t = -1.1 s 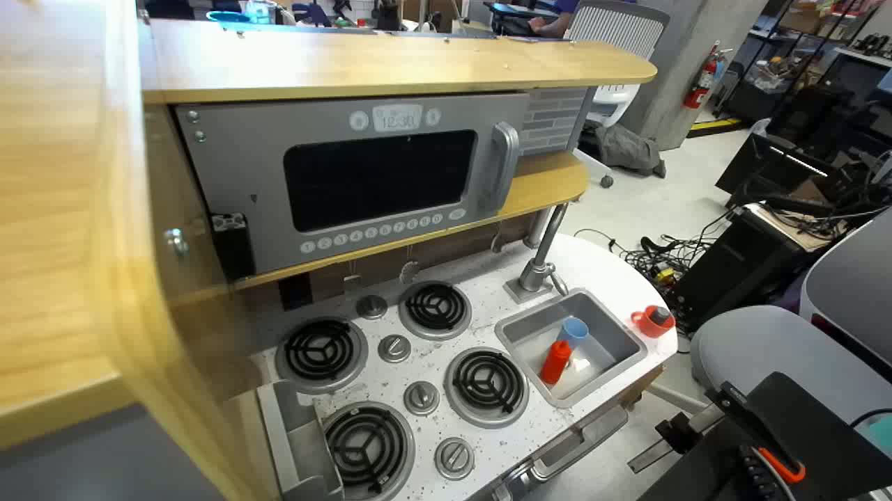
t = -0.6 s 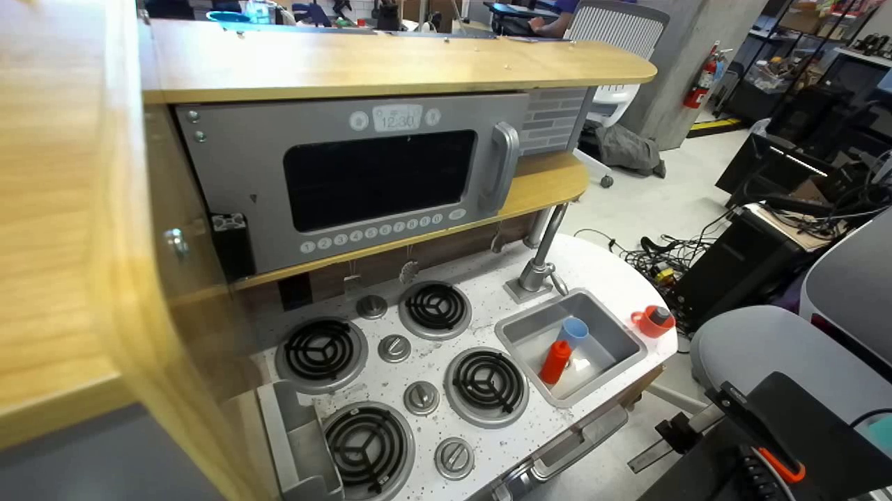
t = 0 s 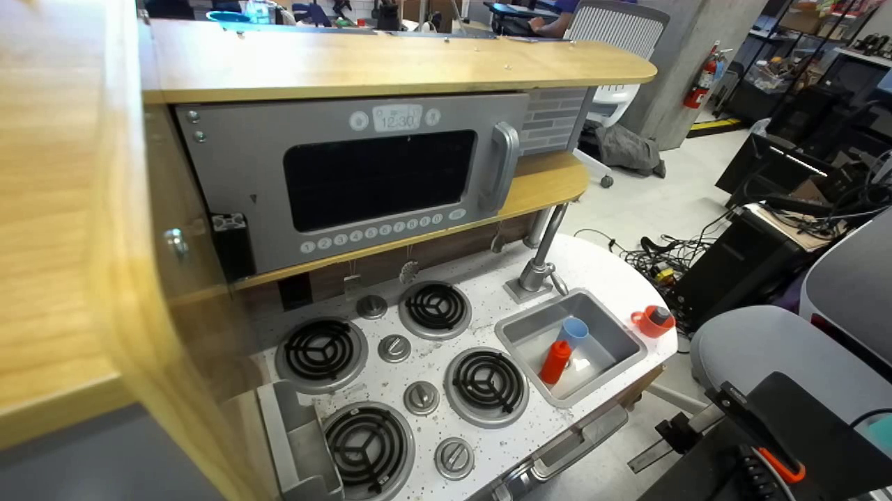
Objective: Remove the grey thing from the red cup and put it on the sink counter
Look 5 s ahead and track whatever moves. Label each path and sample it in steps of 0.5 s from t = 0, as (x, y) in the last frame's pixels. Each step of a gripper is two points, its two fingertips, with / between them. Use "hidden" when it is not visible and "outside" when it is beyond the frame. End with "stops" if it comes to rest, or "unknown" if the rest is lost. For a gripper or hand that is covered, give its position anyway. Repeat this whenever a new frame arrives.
gripper: outside outside outside (838, 113)/(830, 121) (792, 199)/(780, 215) (781, 245)/(769, 266) (776, 280)/(763, 302) (755, 297)/(739, 317) (734, 309)/(715, 330) (697, 300)/(679, 323) (682, 308)/(667, 332)

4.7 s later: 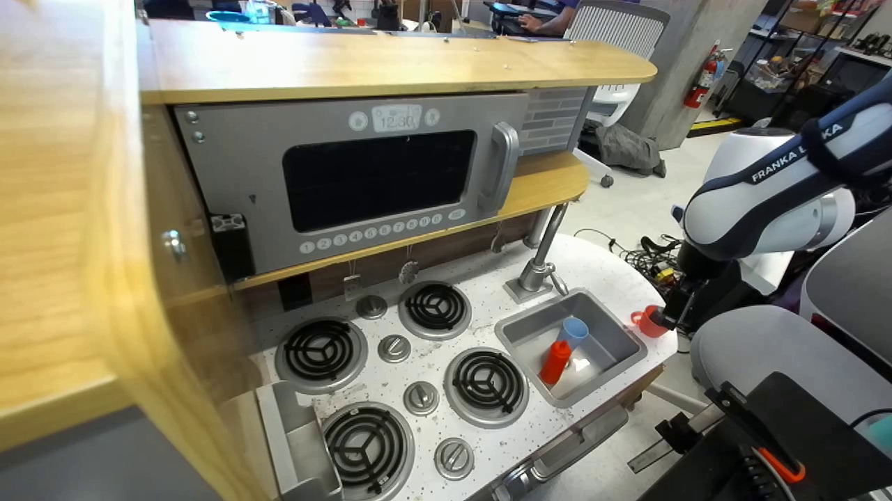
small grey cylinder: (658, 317) (656, 317) (656, 317) (657, 317) (658, 317) (658, 317) (658, 315) (656, 297) (650, 280) (643, 265) (632, 281)
gripper: (686, 303)/(670, 327) (680, 307)/(666, 331) (679, 303)/(664, 328) (678, 301)/(664, 325) (676, 299)/(661, 323) (670, 312)/(661, 325) (668, 312)/(663, 320) (675, 284)/(670, 291) (683, 242)/(675, 247) (661, 256)/(651, 259) (646, 279)/(635, 281)

